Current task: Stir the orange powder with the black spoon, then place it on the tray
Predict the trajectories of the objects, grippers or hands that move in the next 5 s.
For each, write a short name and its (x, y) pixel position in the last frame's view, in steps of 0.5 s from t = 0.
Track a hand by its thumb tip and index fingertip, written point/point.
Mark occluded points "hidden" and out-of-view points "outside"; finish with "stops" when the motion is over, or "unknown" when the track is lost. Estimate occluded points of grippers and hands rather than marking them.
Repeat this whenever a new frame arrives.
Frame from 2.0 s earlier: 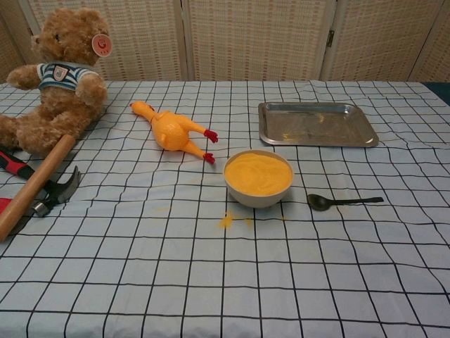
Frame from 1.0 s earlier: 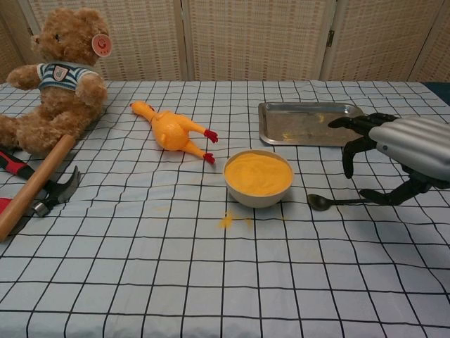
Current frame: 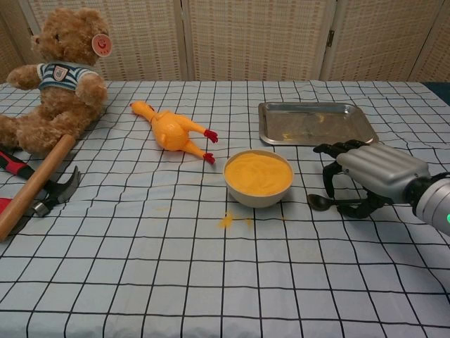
black spoon: (342, 202) (342, 204) (342, 200) (347, 154) (285, 161) (270, 171) (270, 171) (270, 171) (270, 171) (269, 170) (268, 168)
five-fingered robot hand: (338, 208)/(331, 197) (335, 209)/(333, 202) (335, 203)/(333, 199) (339, 156)/(339, 152) (278, 163)/(278, 159) (274, 162)/(263, 151) (302, 139)/(292, 130) (297, 149)/(292, 142) (290, 151)/(286, 144) (289, 152)/(285, 146) (289, 153)/(288, 148)

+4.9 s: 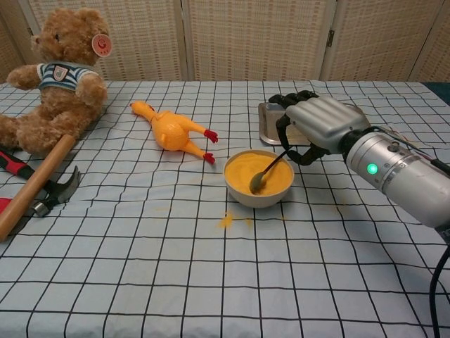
black spoon: (269, 170) (264, 161) (274, 148) (277, 139) (279, 154) (275, 151) (269, 152) (278, 156) (293, 156) (282, 165) (274, 154)
five-fingered robot hand: (288, 153)/(287, 149) (290, 153)/(291, 148) (301, 137)/(301, 132) (304, 122)/(303, 118) (305, 133)/(304, 129) (301, 131)/(300, 127) (295, 133)/(294, 129) (304, 134)/(303, 131) (320, 133)/(318, 130) (306, 142)/(304, 137) (300, 134)/(299, 131)

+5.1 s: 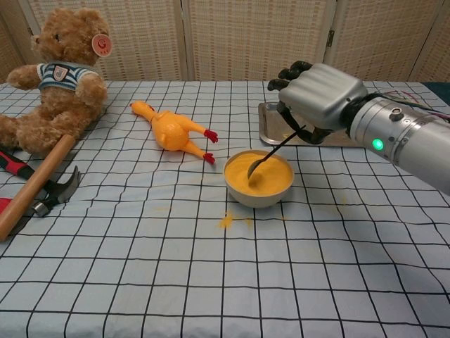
black spoon: (273, 152) (292, 165) (283, 168) (272, 154) (269, 146) (272, 153) (284, 142) (288, 133) (312, 112) (302, 130) (302, 130)
five-fingered robot hand: (299, 133)/(297, 130) (317, 144)/(315, 140) (307, 148)/(304, 144) (298, 138)/(296, 134) (296, 132)/(294, 128) (300, 140)/(298, 136) (311, 129)/(310, 124) (317, 125)/(315, 121) (342, 110)/(339, 104) (336, 103)/(323, 68) (349, 92)/(332, 50)

